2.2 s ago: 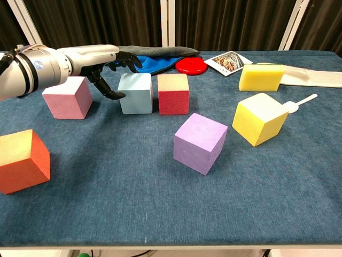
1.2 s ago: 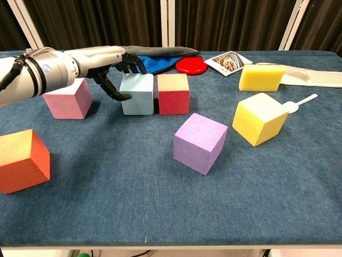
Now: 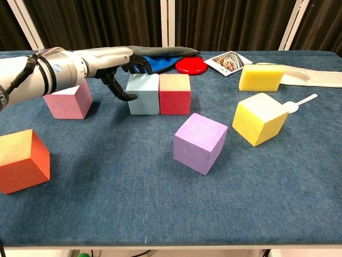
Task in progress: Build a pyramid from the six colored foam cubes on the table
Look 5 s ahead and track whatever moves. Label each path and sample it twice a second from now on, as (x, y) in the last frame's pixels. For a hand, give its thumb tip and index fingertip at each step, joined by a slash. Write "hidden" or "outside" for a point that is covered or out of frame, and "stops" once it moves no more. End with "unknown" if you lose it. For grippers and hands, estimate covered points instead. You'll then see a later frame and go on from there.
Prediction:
pink foam cube: (68, 97) (68, 97) (68, 97) (68, 97) (68, 97) (69, 96) (76, 88) (100, 86) (111, 90) (114, 91) (115, 93)
left robot hand: (137, 97)/(151, 74) (134, 98)/(150, 73) (137, 98)/(153, 70) (99, 80)/(118, 49) (63, 97)/(88, 68) (66, 101)/(89, 76) (75, 91)/(89, 67) (100, 90)/(112, 65) (114, 94)/(124, 69) (117, 95)/(128, 71) (117, 97)/(128, 73)

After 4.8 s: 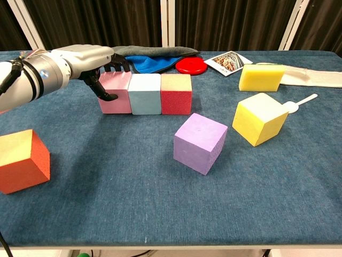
left robot hand: (118, 97)/(128, 72) (117, 98)/(128, 73) (118, 99)/(128, 74) (119, 100)/(130, 74) (120, 103)/(133, 74) (118, 95)/(132, 66) (98, 83)/(113, 53) (82, 80)/(94, 49) (108, 92)/(123, 62) (110, 96)/(122, 73) (110, 95)/(123, 72)

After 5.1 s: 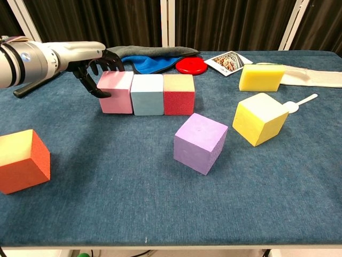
pink foam cube: (116, 92) (115, 93) (115, 94) (116, 95) (117, 95) (115, 95) (115, 95) (115, 95) (117, 95) (122, 95) (122, 95)
left robot hand: (111, 95)/(123, 72) (110, 97)/(121, 73) (110, 98)/(122, 74) (111, 98)/(122, 74) (113, 99)/(125, 75) (117, 99)/(126, 73) (113, 95)/(122, 66) (87, 87)/(104, 52) (99, 94)/(113, 62) (106, 96)/(122, 64) (96, 95)/(111, 64)

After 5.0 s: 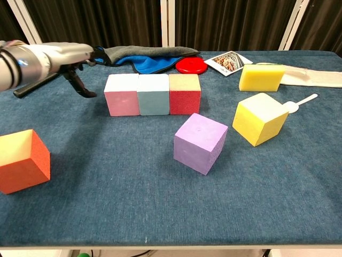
orange foam cube: (21, 161) (21, 161) (21, 161) (21, 161) (22, 157) (40, 101) (79, 62) (126, 58) (137, 64) (138, 67) (137, 67)
left robot hand: (96, 95)/(111, 64) (63, 89)/(78, 48) (36, 119)/(58, 75) (15, 161)/(46, 106) (14, 171)/(43, 126) (35, 113)/(54, 71) (76, 72)/(94, 32) (122, 66)/(146, 34) (133, 71)/(157, 49) (135, 74)/(159, 55) (134, 75)/(159, 56)

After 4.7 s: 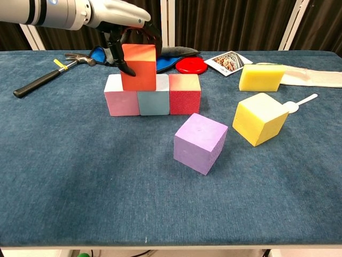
yellow foam cube: (260, 119) (260, 119) (260, 119) (260, 119) (260, 119) (260, 119) (260, 119) (260, 119) (259, 112) (250, 84) (224, 47)
left robot hand: (135, 74)/(159, 56) (134, 75)/(158, 56) (133, 75)/(156, 57) (137, 75)/(156, 58) (152, 61)/(163, 44) (106, 36)/(110, 14) (28, 42)/(39, 1) (1, 53)/(18, 2) (1, 54)/(19, 3) outside outside
right robot hand: outside outside outside outside outside (341, 102)/(327, 54) (325, 113)/(289, 67) (300, 124)/(256, 84) (282, 120)/(249, 86) (265, 92)/(244, 58) (237, 55)/(224, 21)

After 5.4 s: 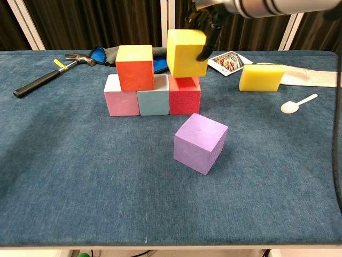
yellow foam cube: (187, 53) (179, 62) (175, 64) (174, 66) (174, 67) (173, 67) (171, 67) stops
right robot hand: (198, 59)/(185, 28) (188, 67)/(177, 35) (184, 70)/(173, 38) (182, 72)/(172, 40) (184, 72)/(172, 40) (184, 72)/(172, 39) (181, 72)/(172, 39) (180, 71)/(172, 39) (177, 73)/(169, 40) (178, 74)/(167, 43) (199, 50)/(200, 8)

